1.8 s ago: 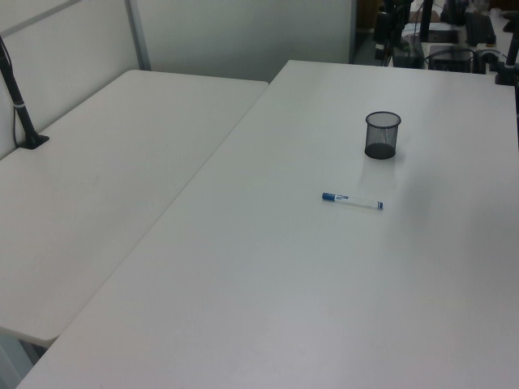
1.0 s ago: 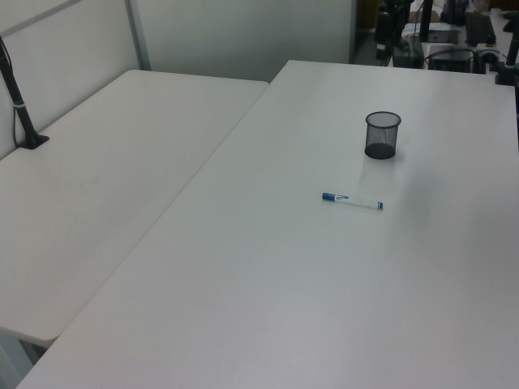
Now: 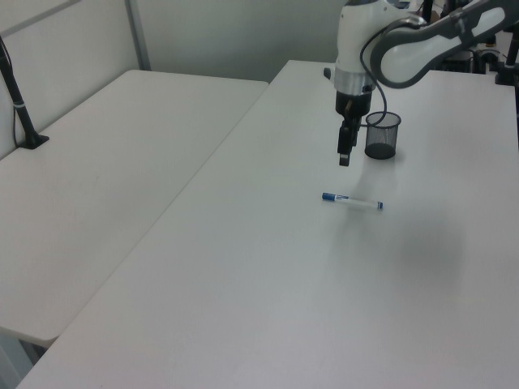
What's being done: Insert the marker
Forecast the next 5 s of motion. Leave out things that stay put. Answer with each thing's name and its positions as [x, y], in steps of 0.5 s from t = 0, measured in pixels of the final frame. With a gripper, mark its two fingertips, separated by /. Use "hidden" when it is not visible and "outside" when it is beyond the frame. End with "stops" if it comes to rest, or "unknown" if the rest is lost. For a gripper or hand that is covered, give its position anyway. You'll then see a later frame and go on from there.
white marker with blue cap: [353, 201] [353, 201] [353, 201] [351, 197] [358, 146] [373, 81] [372, 95] [374, 120] [377, 128] stops
gripper: [351, 147]/[344, 166] [342, 176]/[331, 197] [340, 186]/[330, 204] [333, 195]/[331, 199] [326, 138]/[323, 142] [362, 68]/[359, 71] [357, 80]/[354, 84] [358, 89]/[355, 93] [364, 79]/[352, 92] [368, 64]/[351, 77] [368, 64]/[351, 77]

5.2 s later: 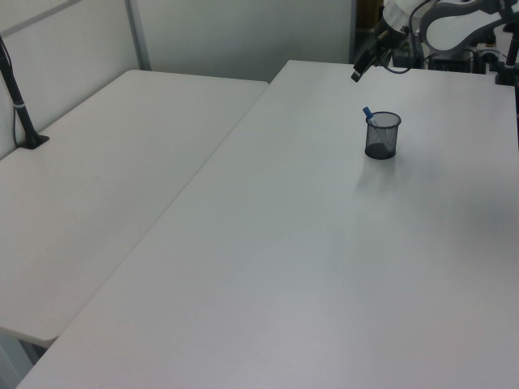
gripper: [368, 64]/[351, 77] [374, 68]/[355, 82] [374, 68]/[355, 82] [381, 75]/[362, 89] [389, 83]/[370, 97] [389, 83]/[370, 97] [389, 83]/[370, 97] [396, 86]/[377, 100] [395, 49]/[375, 62] [393, 54]/[373, 67] [390, 47]/[370, 60]

